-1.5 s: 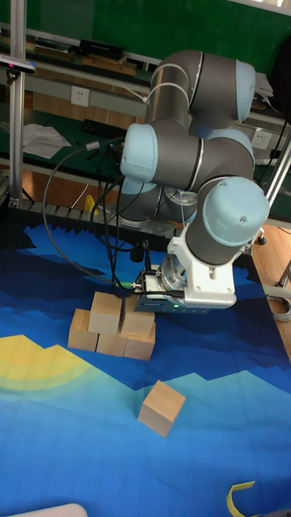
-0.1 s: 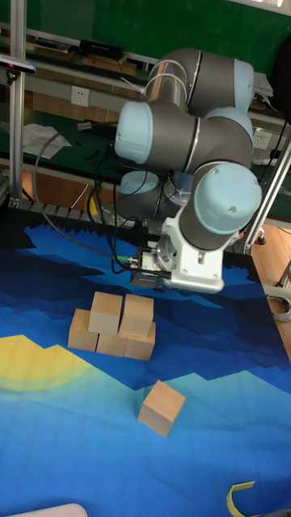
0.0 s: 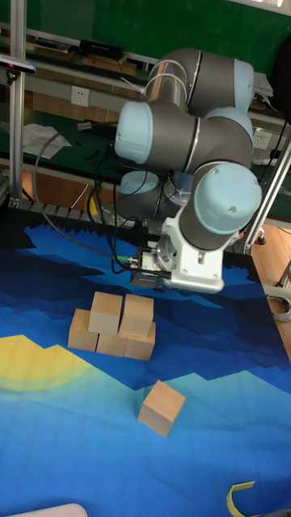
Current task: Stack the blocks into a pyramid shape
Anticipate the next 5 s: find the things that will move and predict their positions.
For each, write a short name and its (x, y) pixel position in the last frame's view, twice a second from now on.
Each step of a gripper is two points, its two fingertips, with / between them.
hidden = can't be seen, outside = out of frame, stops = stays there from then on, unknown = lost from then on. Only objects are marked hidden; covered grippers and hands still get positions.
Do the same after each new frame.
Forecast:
black two-finger gripper: (154, 290)/(161, 291) (144, 291)/(151, 292) (134, 293)/(141, 294) (125, 294)/(131, 296) (132, 290)/(139, 291) (136, 294)/(142, 295) (137, 297)/(144, 298) (137, 298)/(143, 299) (134, 298)/(141, 300) stops

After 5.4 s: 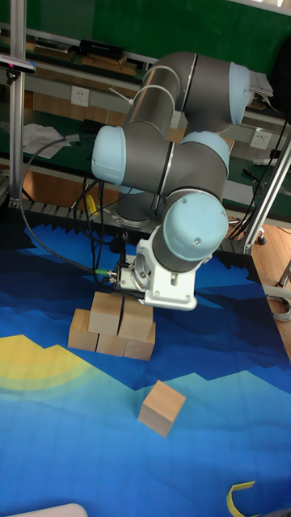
black two-finger gripper: (134, 300)/(140, 301) (151, 300)/(157, 301) (157, 306)/(164, 307) (156, 317)/(163, 318) (154, 319)/(161, 320) (152, 319)/(159, 320) (151, 319)/(157, 320) (151, 319)/(157, 320) (150, 319)/(156, 320) (151, 319)/(157, 320) (154, 318)/(161, 319)

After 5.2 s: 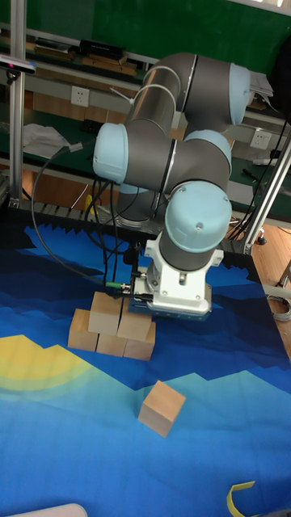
black two-finger gripper: (155, 318)/(162, 319) (164, 320)/(171, 321) (165, 335)/(171, 336) (153, 369)/(160, 370) (141, 403)/(149, 405) (141, 412)/(149, 414) (144, 415)/(152, 416) (147, 418)/(156, 419) (147, 417)/(155, 418) (147, 416)/(155, 417) (144, 409)/(152, 410)

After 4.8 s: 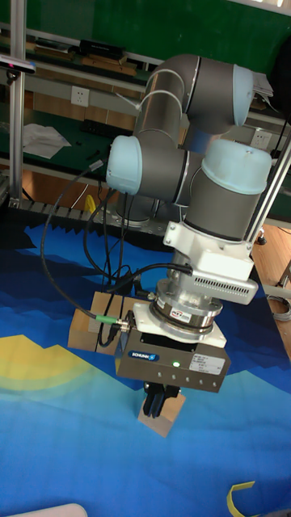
light wooden cube: (162, 409) (162, 409) (162, 409) (162, 409) (162, 409) (162, 409) (162, 409) (164, 404) (168, 397) (170, 392) (170, 392)
black two-finger gripper: (146, 415)/(155, 417) (140, 399)/(148, 400) (136, 393)/(144, 394) (135, 403)/(142, 404) (133, 412)/(141, 413) (137, 418)/(144, 418) (141, 422)/(148, 422) (147, 414)/(154, 413) (156, 399)/(163, 398) (162, 393)/(168, 392) (161, 400)/(167, 398)

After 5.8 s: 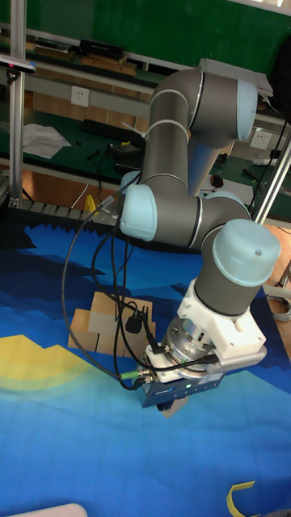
light wooden cube: (170, 392) (174, 384) (178, 378) (178, 378) (178, 378) (178, 378) (178, 378) (179, 377) (181, 377) (184, 376) (188, 375)
black two-finger gripper: (160, 411)/(166, 409) (169, 386)/(176, 385) (174, 368)/(180, 367) (157, 374)/(163, 374) (140, 380)/(146, 381) (140, 375)/(147, 376) (140, 371)/(147, 371) (147, 371)/(154, 371) (156, 372)/(162, 372) (162, 371)/(168, 371) (169, 370)/(175, 370)

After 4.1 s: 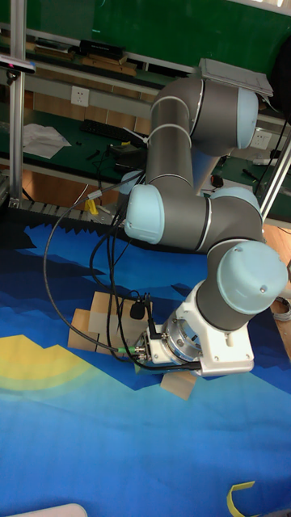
light wooden cube: (181, 377) (185, 376) (189, 375) (191, 374) (191, 373) stops
black two-finger gripper: (156, 372)/(162, 372) (163, 371)/(169, 371) (170, 370)/(177, 370) (174, 371)/(181, 371) (174, 373)/(180, 373) (173, 374)/(179, 375) (173, 371)/(179, 372) (173, 364)/(180, 365) (174, 359)/(180, 359) (172, 366)/(178, 367) (169, 373)/(176, 374)

